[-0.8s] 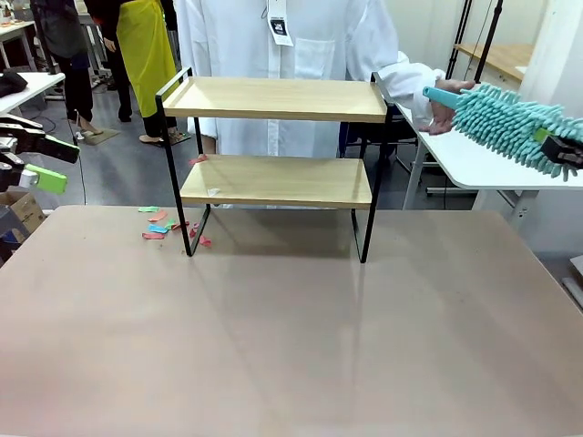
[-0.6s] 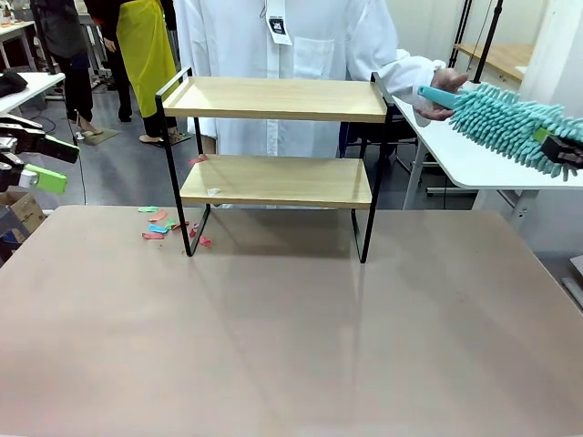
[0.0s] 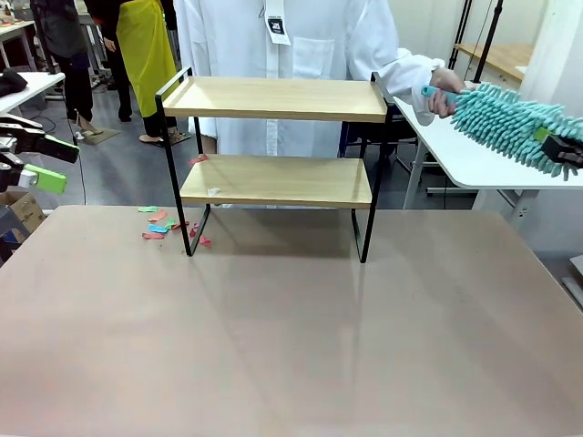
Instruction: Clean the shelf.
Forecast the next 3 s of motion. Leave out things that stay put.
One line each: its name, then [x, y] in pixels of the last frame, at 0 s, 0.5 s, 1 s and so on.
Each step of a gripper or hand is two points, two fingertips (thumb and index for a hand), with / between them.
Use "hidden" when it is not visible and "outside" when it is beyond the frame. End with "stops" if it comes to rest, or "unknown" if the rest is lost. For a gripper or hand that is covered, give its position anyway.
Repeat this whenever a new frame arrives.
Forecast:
hand on the left: [215, 164]/[210, 175] [216, 163]/[211, 174] [218, 162]/[213, 173] [224, 162]/[220, 173] [231, 161]/[228, 172] [228, 161]/[225, 172] [220, 162]/[217, 173]
hand on the right: [464, 90]/[451, 113] [463, 91]/[451, 113] [461, 88]/[449, 111] [466, 89]/[453, 113] [472, 90]/[456, 115] [426, 117]/[419, 135] [347, 162]/[354, 168]
robot's right gripper: [550, 135]/[533, 132] [562, 131]/[535, 127] outside outside outside stops

